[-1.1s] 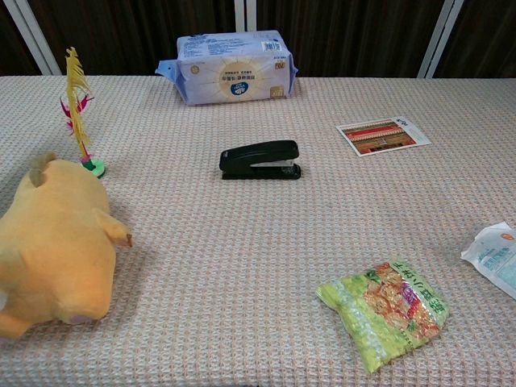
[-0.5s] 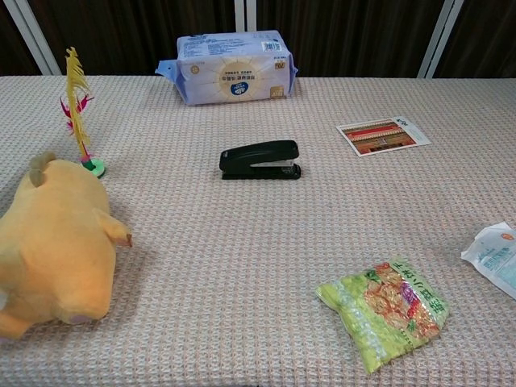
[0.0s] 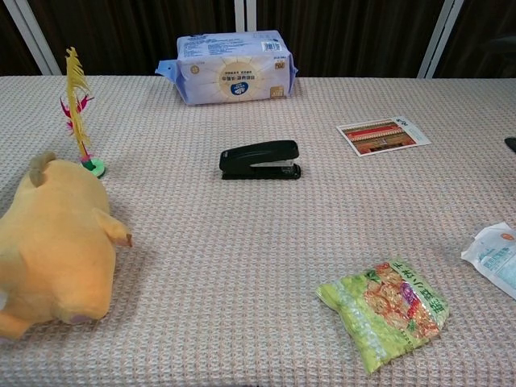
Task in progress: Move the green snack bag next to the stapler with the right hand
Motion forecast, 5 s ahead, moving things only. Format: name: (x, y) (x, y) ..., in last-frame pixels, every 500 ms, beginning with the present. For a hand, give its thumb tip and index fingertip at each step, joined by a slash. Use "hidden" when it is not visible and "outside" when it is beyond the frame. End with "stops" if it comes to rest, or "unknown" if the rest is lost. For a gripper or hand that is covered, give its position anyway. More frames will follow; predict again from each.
green snack bag: (385, 312) (385, 312) (385, 312) (385, 312) (395, 305) (420, 296) (408, 223) (339, 31) (254, 65) (235, 100) (220, 124)
right robot hand: (514, 254)/(505, 141) (481, 325)/(376, 204) (451, 359)/(338, 248) (416, 363)/(318, 264) (406, 338)/(356, 279) (409, 308)/(398, 273) (396, 233)/(402, 202) (318, 38)/(324, 10) (242, 70)/(236, 38) (223, 107)/(208, 70) (264, 69)/(250, 0)

